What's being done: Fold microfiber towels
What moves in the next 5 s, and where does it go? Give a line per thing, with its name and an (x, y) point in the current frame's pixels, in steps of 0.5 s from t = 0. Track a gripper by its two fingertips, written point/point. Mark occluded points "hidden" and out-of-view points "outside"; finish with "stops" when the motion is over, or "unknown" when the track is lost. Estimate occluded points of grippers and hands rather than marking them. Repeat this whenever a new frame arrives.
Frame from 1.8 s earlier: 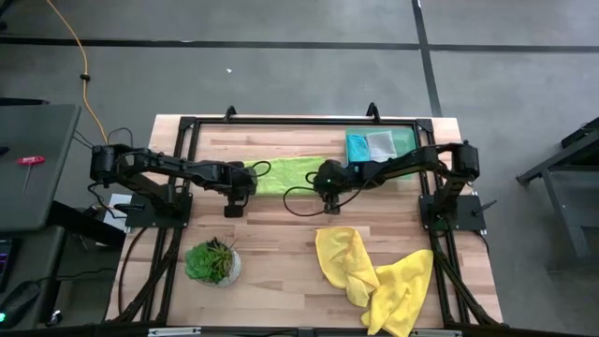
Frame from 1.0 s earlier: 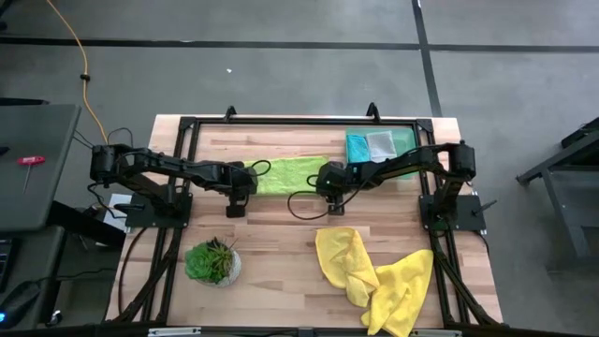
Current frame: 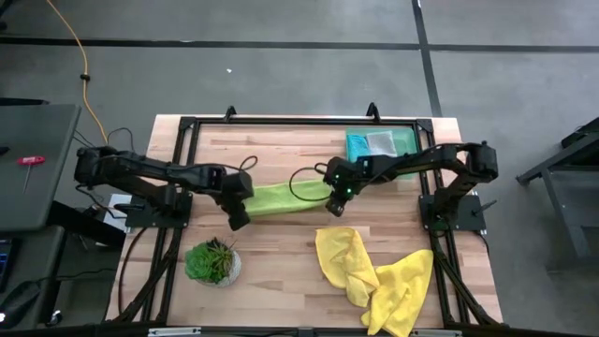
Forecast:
green microfiber towel: (287, 198) (289, 189) (291, 183) (291, 181) (290, 180) (290, 180) (290, 181) (290, 181) (290, 181) (290, 182) (290, 191)
robot's left gripper: (244, 216)/(244, 216) (246, 193)/(246, 193) (250, 184)/(250, 184) (250, 178)/(251, 178) (244, 167)/(249, 171) (257, 180)/(258, 182) (256, 183)/(256, 183) (257, 185)/(257, 185) (256, 185)/(256, 185) (256, 185)/(256, 185) (253, 191)/(253, 191)
robot's right gripper: (329, 203)/(329, 203) (330, 187)/(330, 187) (331, 178)/(331, 178) (330, 175)/(331, 174) (325, 170)/(334, 166) (319, 172)/(320, 171) (323, 179)/(323, 179) (309, 168)/(309, 168) (314, 184)/(314, 184) (322, 182)/(322, 182) (320, 200)/(320, 200)

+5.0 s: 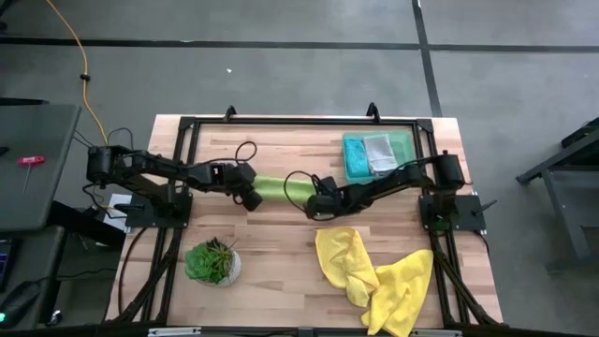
green microfiber towel: (290, 191) (294, 203) (296, 204) (296, 204) (296, 204) (296, 204) (296, 204) (304, 203) (315, 202) stops
robot's left gripper: (253, 191)/(253, 191) (257, 209)/(257, 209) (260, 204)/(260, 204) (262, 203)/(262, 203) (257, 203)/(257, 203) (250, 209)/(250, 209) (252, 209)/(252, 209) (252, 209)/(252, 209) (267, 205)/(267, 205) (267, 204)/(267, 204) (271, 211)/(271, 211)
robot's right gripper: (320, 200)/(320, 200) (329, 211)/(329, 211) (344, 205)/(344, 205) (350, 205)/(350, 205) (343, 207)/(351, 206) (331, 207)/(342, 207) (328, 205)/(339, 206) (333, 206)/(339, 206) (356, 200)/(356, 200) (355, 193)/(355, 193) (349, 194)/(349, 194)

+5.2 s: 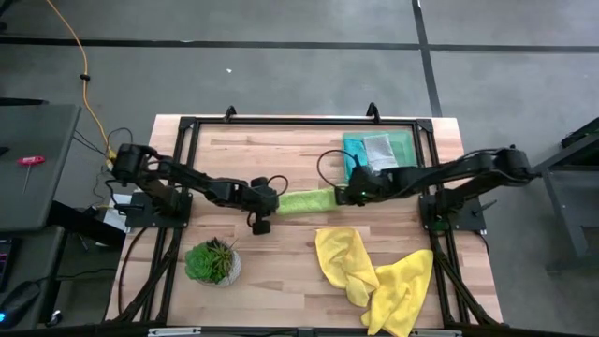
robot's left gripper: (275, 209)/(275, 209) (277, 208)/(277, 208) (278, 206)/(278, 206) (281, 205)/(281, 205) (281, 204)/(281, 204) (274, 193)/(274, 193) (274, 196)/(274, 196) (274, 198)/(274, 198) (276, 209)/(276, 209) (280, 207)/(280, 207) (269, 200)/(269, 200)
robot's right gripper: (341, 199)/(341, 199) (310, 203)/(310, 203) (293, 200)/(293, 200) (291, 198)/(291, 198) (282, 195)/(289, 195) (315, 192)/(324, 187) (323, 200)/(331, 199) (319, 202)/(331, 202) (314, 201)/(326, 202) (314, 200)/(322, 202) (319, 195)/(320, 195)

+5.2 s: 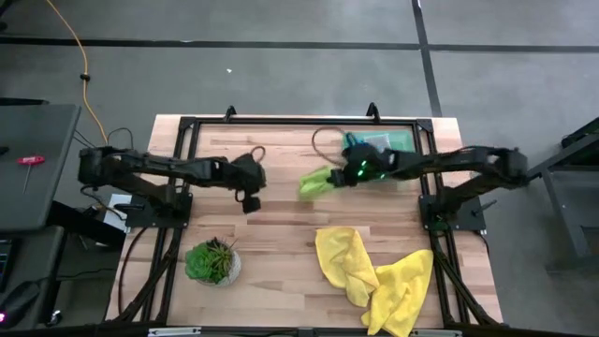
green microfiber towel: (320, 182) (365, 151) (379, 148) (393, 144) (394, 171) (400, 192) (406, 184) (405, 175) (405, 166) (404, 161) (402, 159)
robot's right gripper: (328, 181)/(328, 181) (374, 149)/(374, 149) (399, 141)/(399, 141) (410, 127)/(410, 127) (399, 160)/(399, 160) (408, 183)/(408, 183) (418, 176)/(418, 176) (404, 159)/(404, 159) (410, 146)/(410, 146) (408, 146)/(408, 146) (401, 148)/(401, 148)

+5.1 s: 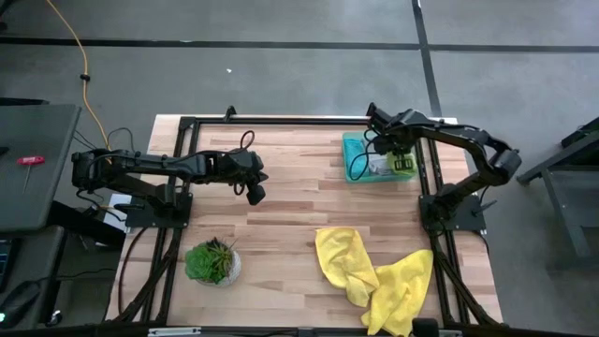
robot's left gripper: (268, 178)/(268, 178) (268, 177)/(268, 177) (268, 177)/(268, 177) (273, 175)/(273, 175) (261, 151)/(261, 151) (281, 191)/(281, 197) (308, 221)/(310, 231) (315, 230)/(319, 239) (309, 221)/(314, 227) (310, 235)/(316, 238) (313, 231)/(320, 233)
robot's right gripper: (400, 149)/(400, 148) (400, 150)/(400, 145) (405, 136)/(405, 123) (363, 138)/(371, 130) (333, 157)/(336, 149) (338, 203)/(340, 193) (338, 198)/(342, 189) stops

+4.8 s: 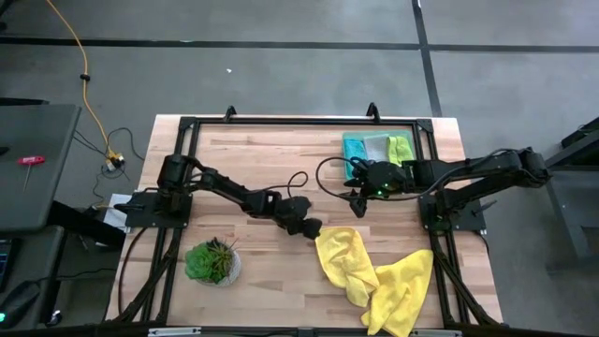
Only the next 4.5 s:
yellow microfiber towel: (346, 264) (346, 264) (336, 240) (326, 216) (321, 208) (320, 208) (319, 206) (316, 204) stops
robot's left gripper: (311, 233)/(318, 235) (318, 231)/(324, 233) (321, 222)/(321, 223) (310, 182)/(310, 182) (308, 189)/(308, 189) (308, 193)/(308, 193) (299, 198)/(299, 198) (286, 200)/(286, 200) (289, 195)/(289, 195) (291, 193)/(291, 193)
robot's right gripper: (339, 195)/(344, 186) (339, 192)/(344, 183) (339, 192)/(344, 182) (333, 190)/(337, 180) (324, 208)/(326, 197) (325, 219)/(326, 206) (328, 197)/(332, 185) (336, 192)/(342, 182) (320, 208)/(319, 196) (315, 199)/(315, 187)

